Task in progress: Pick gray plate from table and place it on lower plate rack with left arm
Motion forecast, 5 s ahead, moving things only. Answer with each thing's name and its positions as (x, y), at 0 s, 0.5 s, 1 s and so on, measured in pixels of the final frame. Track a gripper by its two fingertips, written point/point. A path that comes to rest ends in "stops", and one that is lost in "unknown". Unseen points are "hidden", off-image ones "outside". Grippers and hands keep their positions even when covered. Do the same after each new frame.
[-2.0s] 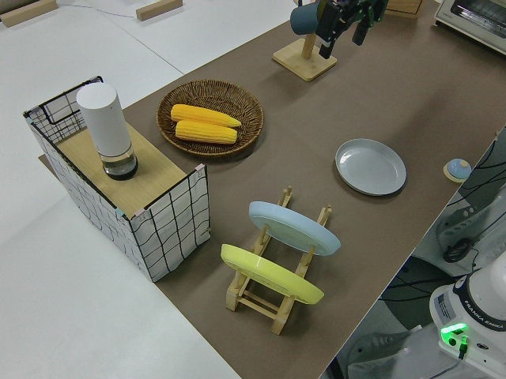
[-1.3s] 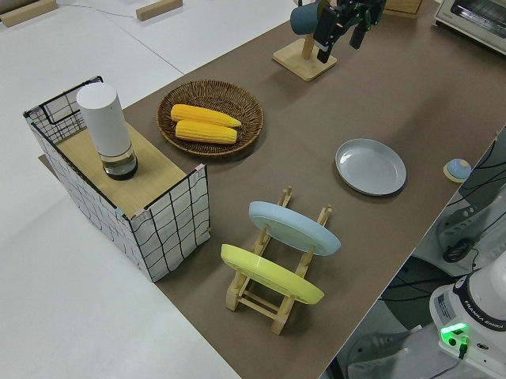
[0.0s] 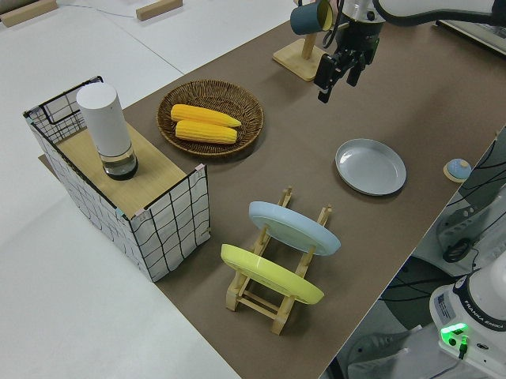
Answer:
gray plate: (371, 167) (371, 167) (371, 167) (371, 167) (371, 167) (371, 167) (367, 169) (367, 168) (367, 164) (368, 157) (379, 135)
black robot gripper: (323, 100)/(351, 84) (326, 125)/(353, 108) (330, 149)/(356, 132) (333, 173)/(358, 154) (332, 181)/(357, 163) (331, 188)/(355, 171) (340, 182)/(346, 177) (342, 181)/(346, 177) (343, 175)/(347, 171) (345, 165)/(349, 161) (356, 142)/(359, 138)

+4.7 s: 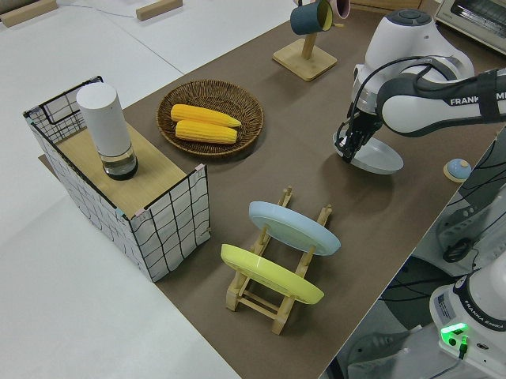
gray plate: (368, 153) (389, 119) (409, 84) (396, 94) (383, 104) (368, 116) (349, 141) (330, 166) (321, 177) (316, 184) (311, 191)
black robot gripper: (346, 160)/(349, 156) (364, 126)/(368, 122) (383, 92)/(387, 87) (373, 96)/(377, 91) (363, 99)/(367, 95) (354, 107)/(357, 102) (342, 129)/(345, 125) (331, 152)/(334, 147) (326, 164)/(328, 159) (322, 173)/(325, 168) (318, 182)/(321, 177)

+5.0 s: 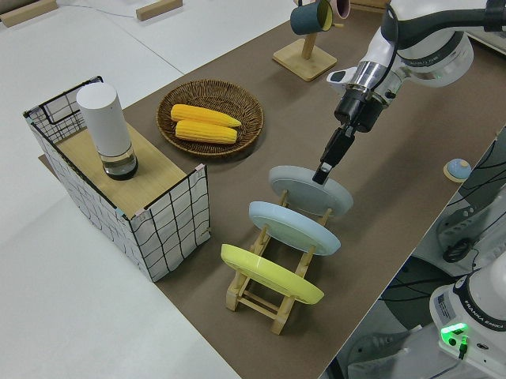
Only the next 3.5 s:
black robot gripper: (318, 182)/(321, 177) (322, 160)/(327, 151) (326, 138)/(333, 124) (331, 115)/(340, 98) (337, 85)/(345, 69) (344, 55)/(351, 39) (347, 35)/(355, 20) (343, 39)/(351, 24)

